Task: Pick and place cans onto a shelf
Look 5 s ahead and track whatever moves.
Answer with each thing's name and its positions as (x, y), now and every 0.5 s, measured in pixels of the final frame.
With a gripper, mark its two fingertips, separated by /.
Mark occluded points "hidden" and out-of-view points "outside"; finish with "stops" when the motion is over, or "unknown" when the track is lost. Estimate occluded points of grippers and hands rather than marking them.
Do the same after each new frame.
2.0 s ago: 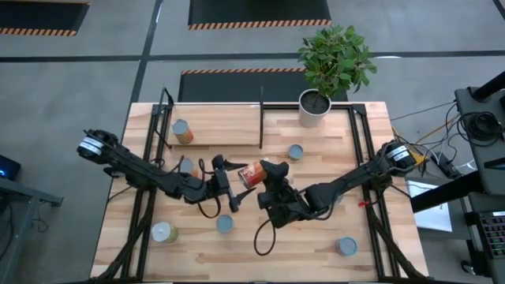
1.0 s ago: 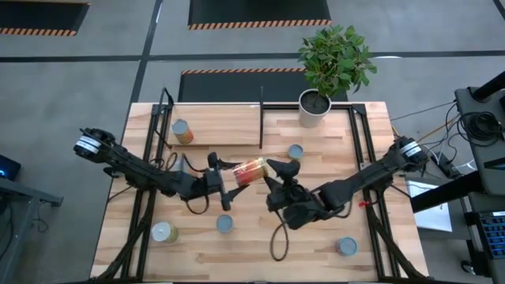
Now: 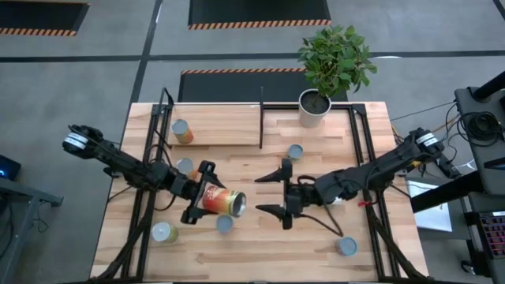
orange-labelled can: (223, 200) (223, 197) (224, 197) (224, 198) (226, 189) (232, 165) (237, 141) (223, 133) (222, 130) (224, 127) (224, 132)
robot's left gripper: (226, 191)/(218, 213) (225, 188)/(219, 210) (226, 186)/(220, 208) (227, 185)/(221, 209) (229, 179)/(224, 207) (224, 163)/(224, 190) (195, 143)/(195, 171) (188, 139)/(188, 167) (182, 135)/(182, 163) stops
robot's right gripper: (254, 205)/(254, 180) (237, 207)/(236, 182) (234, 210)/(231, 188) (234, 211)/(231, 190) (234, 210)/(231, 189) (242, 199)/(240, 177) (240, 152)/(246, 133) (222, 141)/(226, 124) (218, 134)/(223, 120) (219, 129)/(226, 116) (219, 134)/(226, 121)

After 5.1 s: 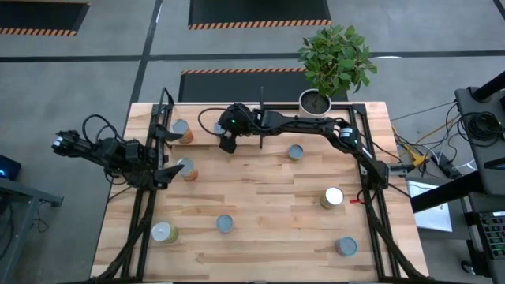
orange-labelled can: (224, 133) (224, 133) (224, 133) (224, 133) (224, 133) (223, 132) (216, 127) (208, 122) (202, 119) (197, 117) (193, 114)
robot's left gripper: (183, 136)/(184, 164) (185, 137)/(185, 165) (197, 142)/(198, 169) (215, 144)/(218, 154) (224, 131)/(224, 131) (226, 126)/(226, 126) (222, 121)/(222, 121) (209, 112)/(209, 112) (195, 107)/(195, 107) (199, 110)/(199, 110) (197, 113)/(197, 113)
robot's right gripper: (219, 135)/(226, 121) (220, 132)/(227, 117) (235, 161)/(237, 147) (265, 171)/(265, 166) (275, 168)/(275, 168) stops

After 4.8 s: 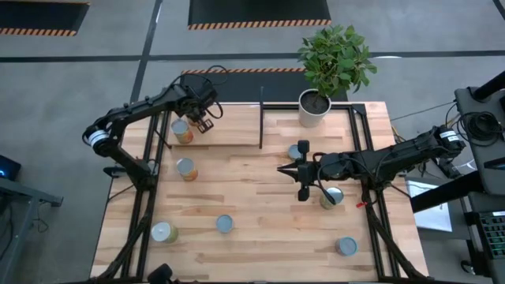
robot's left gripper: (198, 113)/(198, 113) (193, 106)/(193, 106) (190, 103)/(190, 103) (187, 106)/(187, 106) (183, 109)/(183, 109) (181, 112)/(181, 112) (182, 113)/(182, 113) (182, 113)/(182, 113) (182, 107)/(182, 107) (214, 131)/(214, 131) (210, 140)/(210, 140)

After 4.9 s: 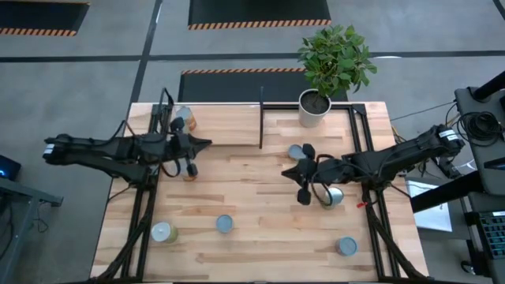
green-labelled can: (332, 197) (332, 197) (332, 197) hidden hidden hidden hidden hidden (236, 147) (231, 136) (226, 126)
robot's left gripper: (212, 141)/(212, 141) (211, 140)/(211, 140) (212, 142)/(212, 142) (212, 142)/(212, 142) (212, 142)/(212, 142) (212, 142)/(212, 142) (212, 141)/(212, 141) (206, 136)/(206, 136) (195, 131)/(195, 131) (189, 129)/(189, 129) (190, 130)/(190, 130)
robot's right gripper: (281, 173)/(281, 173) (308, 190)/(308, 190) (332, 193)/(333, 191) (330, 200)/(342, 190) (329, 204)/(344, 192) (325, 206)/(337, 195) (316, 206)/(327, 194) (284, 190)/(291, 176) (244, 161)/(248, 145) (227, 134)/(232, 119) (227, 135)/(231, 119)

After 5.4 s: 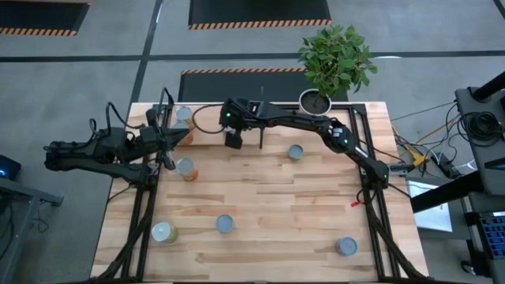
green-labelled can: (230, 124) (229, 126) (219, 129) (218, 129) (218, 129) (218, 129) (218, 129) (218, 129) (217, 129) (214, 124) (209, 118)
robot's left gripper: (190, 130)/(190, 130) (195, 131)/(195, 131) (196, 131)/(196, 131) (196, 131)/(196, 131) (206, 135)/(206, 135) (216, 145)/(216, 145) (212, 131)/(212, 131) (222, 123)/(222, 123) (219, 127)/(219, 127) (219, 125)/(219, 125) (214, 115)/(214, 115)
robot's right gripper: (227, 132)/(232, 117) (223, 131)/(228, 114) (215, 133)/(222, 119) (214, 132)/(221, 115) (224, 143)/(228, 124) (242, 168)/(245, 147) (264, 163)/(268, 141) (276, 162)/(279, 139) (283, 158)/(285, 146) (287, 153)/(287, 153) (287, 153)/(287, 153)

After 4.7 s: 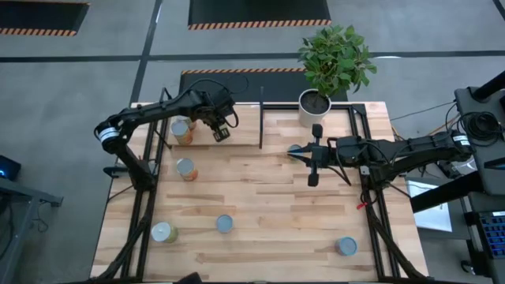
green-labelled can: (212, 121) (208, 115) (202, 111) (201, 111) (199, 110) stops
robot's left gripper: (219, 122)/(219, 122) (212, 113)/(212, 113) (207, 107)/(207, 107) (202, 104)/(202, 104) (200, 104)/(200, 104) (197, 103)/(197, 103) (199, 100)/(199, 100) (198, 101)/(198, 101) (193, 101)/(193, 101) (198, 98)/(198, 98) (207, 105)/(207, 105)

